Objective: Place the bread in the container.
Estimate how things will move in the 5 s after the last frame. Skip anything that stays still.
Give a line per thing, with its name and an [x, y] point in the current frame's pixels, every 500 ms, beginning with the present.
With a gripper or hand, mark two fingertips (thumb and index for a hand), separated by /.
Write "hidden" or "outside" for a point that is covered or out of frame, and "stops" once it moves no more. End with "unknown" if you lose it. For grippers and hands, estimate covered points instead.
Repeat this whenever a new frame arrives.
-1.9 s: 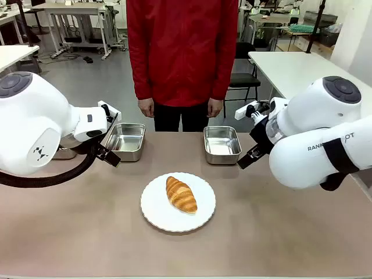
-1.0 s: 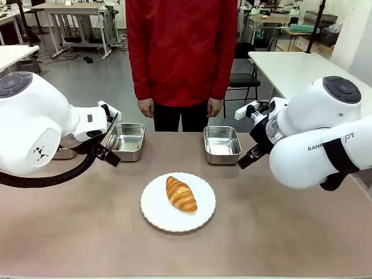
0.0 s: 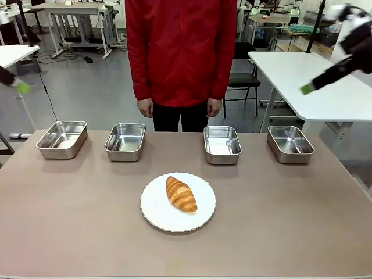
robot's left gripper: [30, 93]/[15, 85] outside outside outside outside outside outside outside stops
robot's right gripper: [318, 83]/[299, 92] outside/[362, 101] outside/[358, 101] outside/[371, 92] outside stops

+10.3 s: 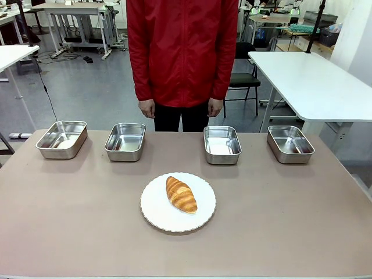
human hand on the left: [153, 116]/[150, 117] [153, 115]/[150, 117] [153, 115]/[149, 116] [153, 115]/[149, 117] [153, 115]/[149, 117] [145, 115]/[140, 118] [104, 112]/[92, 117] [88, 112]/[73, 121] stops
human hand on the right: [209, 115]/[212, 117] [208, 115]/[211, 117] [208, 114]/[210, 116] [207, 113]/[210, 115] [207, 113]/[210, 115] [208, 113]/[210, 115] [208, 113]/[211, 115] [212, 112]/[215, 114] [215, 113]/[218, 115] stops

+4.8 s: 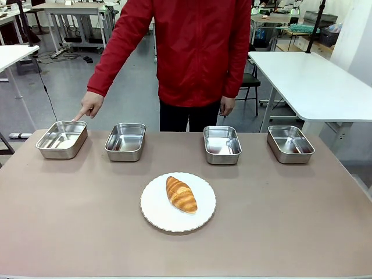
human hand on the right: [221, 113]/[224, 116] [213, 115]/[215, 117] [208, 115]/[211, 117] stops
robot's left gripper: outside [52, 90]/[36, 85] [134, 139]/[110, 136] [135, 143]/[110, 139] [156, 150]/[130, 147] [186, 163]/[157, 169] [194, 173]/[165, 180] [195, 180]/[167, 192] [197, 183]/[172, 197] [195, 190]/[170, 203] [193, 194]/[169, 205]

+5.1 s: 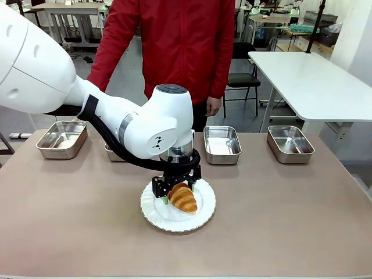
golden croissant: [181, 195] [182, 195] [182, 195] [177, 178] [127, 123] [67, 109] [51, 110] [41, 115] [43, 113] [50, 120] [57, 126]
robot's left gripper: [192, 195]/[170, 204] [189, 197]/[173, 204] [188, 197]/[173, 203] [183, 178]/[168, 183] [135, 127]/[114, 129] [67, 114]/[49, 112] [68, 115]/[50, 113] [51, 121]/[37, 120] [56, 119]/[44, 119] [61, 120]/[49, 120] [69, 128]/[57, 127]

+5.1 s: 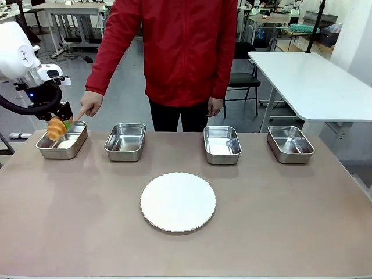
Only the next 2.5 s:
golden croissant: [59, 127] [59, 132] [60, 137] [66, 139] stops
human hand on the left: [88, 113]/[74, 121] [88, 113]/[74, 121] [88, 113]/[73, 121] [88, 113]/[74, 121] [93, 114]/[79, 121] [101, 115]/[87, 119]
robot's left gripper: [69, 129]/[57, 129] [70, 132]/[56, 133] [73, 129]/[52, 129] [73, 128]/[52, 128] [73, 129]/[52, 129] [73, 130]/[49, 129]

